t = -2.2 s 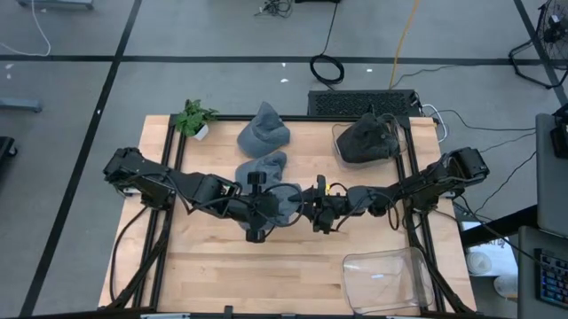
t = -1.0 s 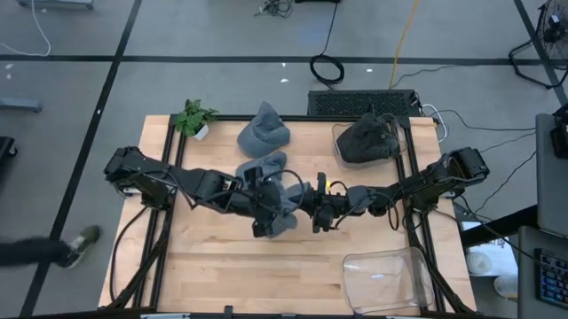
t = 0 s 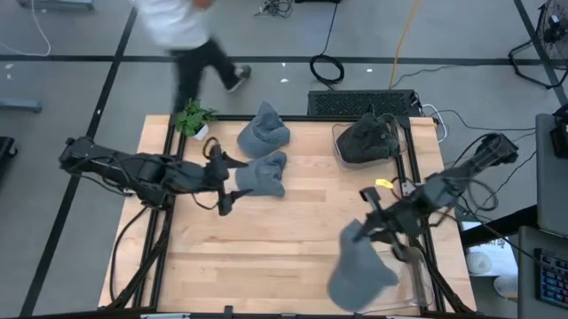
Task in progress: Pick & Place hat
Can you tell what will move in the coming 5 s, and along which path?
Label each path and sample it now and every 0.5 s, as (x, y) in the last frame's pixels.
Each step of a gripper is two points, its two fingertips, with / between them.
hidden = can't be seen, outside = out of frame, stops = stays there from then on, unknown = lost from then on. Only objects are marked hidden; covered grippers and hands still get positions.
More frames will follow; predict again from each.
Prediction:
grey baseball cap: (359, 269) (380, 280) (371, 289) (383, 287) (376, 285) (375, 284) (382, 277) (383, 280) (385, 281) (382, 282) (376, 282)
robot's right gripper: (355, 242)/(355, 241) (375, 265)/(375, 264) (382, 285)/(381, 284) (388, 275)/(388, 274) (381, 284)/(381, 283) (386, 281)/(386, 280) (398, 260)/(398, 259) (393, 271)/(393, 271) (400, 269)/(400, 266) (396, 276)/(396, 265) (390, 277)/(388, 264)

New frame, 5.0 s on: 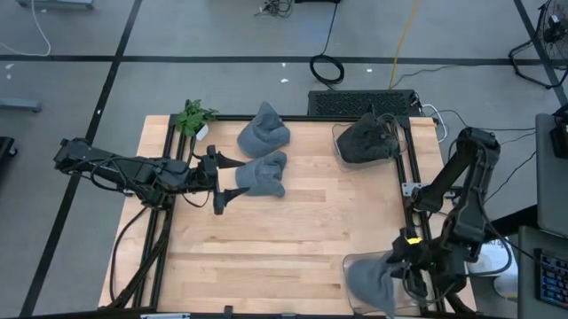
grey baseball cap: (376, 282) (378, 283) (384, 284) (385, 284) (385, 284) (386, 281) (388, 270) (388, 268) (386, 269) (379, 272) (377, 271)
clear plastic container: (388, 281) (388, 281) (388, 281) (388, 281) (388, 281) (388, 281) (386, 275) (385, 273) (385, 273) (378, 275) (376, 276)
robot's right gripper: (390, 277)/(388, 264) (400, 292)/(395, 281) (395, 280)/(386, 267) (379, 284)/(374, 266) (359, 302)/(358, 299) outside (403, 285)/(403, 285) (395, 288)/(395, 288) (381, 268)/(381, 268) (376, 273)/(376, 273) (356, 288)/(356, 288)

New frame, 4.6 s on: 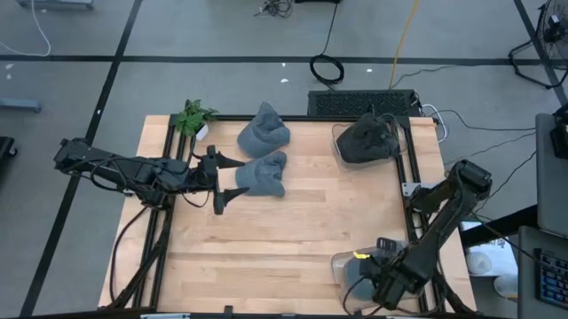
robot's left gripper: (246, 164)/(251, 188) (246, 164)/(251, 188) (246, 164)/(251, 188) (246, 164)/(251, 188) (246, 164)/(251, 188) (246, 164)/(251, 188) (246, 164)/(251, 188) (247, 161)/(251, 185) (248, 163)/(252, 186) (247, 152)/(254, 174) (240, 165)/(251, 180)
robot's right gripper: (374, 272)/(374, 272) (352, 292)/(352, 292) (340, 261)/(340, 261) (341, 246)/(341, 246) (356, 250)/(356, 250) (356, 250)/(356, 250) (353, 229)/(353, 229) (336, 205)/(336, 205) (343, 198)/(343, 198) (349, 190)/(349, 190) (349, 183)/(349, 183)

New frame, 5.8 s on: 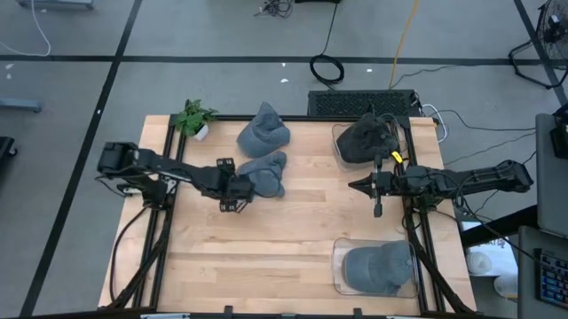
grey baseball cap: (262, 175) (262, 175) (262, 175) (268, 166) (276, 164) (276, 164) (277, 162) (279, 161) (282, 160) (290, 163) (297, 164)
robot's left gripper: (230, 172)/(232, 192) (234, 169)/(231, 187) (238, 170)/(234, 185) (242, 174)/(241, 182) (249, 183)/(249, 183) (255, 184)/(253, 192) (253, 176)/(250, 188) (259, 169)/(256, 181) (267, 166)/(264, 177) (268, 163)/(267, 167) (280, 169)/(280, 169)

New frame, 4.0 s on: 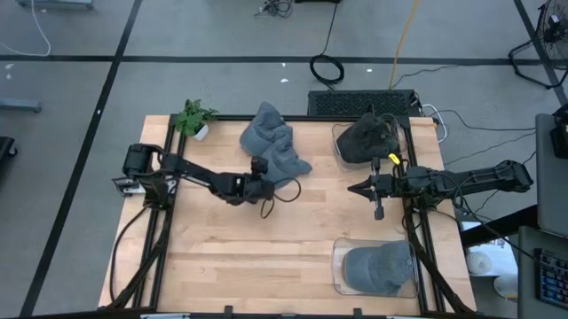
grey baseball cap: (282, 160) (290, 163) (297, 164) (299, 167) (296, 172) (296, 174) (298, 175) (297, 174) (298, 175) (298, 176) (300, 179)
robot's left gripper: (267, 166)/(264, 177) (268, 163)/(267, 167) (280, 169)/(280, 169) (274, 166)/(274, 166) (271, 176)/(271, 177) (273, 178)/(273, 178) (275, 177)/(275, 177) (273, 175)/(273, 175) (275, 176)/(275, 177) stops
robot's right gripper: (349, 187)/(349, 187) (349, 187)/(349, 187) (348, 187)/(348, 187) (347, 187)/(347, 187) (339, 179)/(339, 178) (322, 175)/(320, 170) (319, 180)/(309, 176) (339, 180)/(325, 173) (317, 170)/(311, 166) (323, 182)/(314, 176) (311, 174)/(311, 174)

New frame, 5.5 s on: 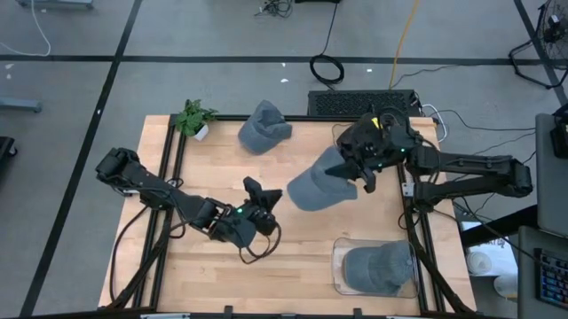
grey baseball cap: (322, 182) (330, 177) (357, 182) (364, 177) (377, 173) (382, 177) (382, 194) (378, 232) (372, 263) (373, 268) (376, 267)
robot's left gripper: (281, 189)/(282, 192) (282, 183)/(283, 187) (285, 181)/(286, 185) (281, 167)/(281, 171) (246, 155)/(246, 160) stops
robot's right gripper: (325, 170)/(325, 170) (338, 167)/(338, 167) (369, 175)/(369, 175) (377, 172)/(377, 172) (386, 169)/(386, 169) (389, 167)/(389, 167) (383, 172)/(383, 172) (388, 220)/(388, 220) (384, 267)/(384, 267) (370, 275)/(370, 275) (376, 269)/(376, 269)

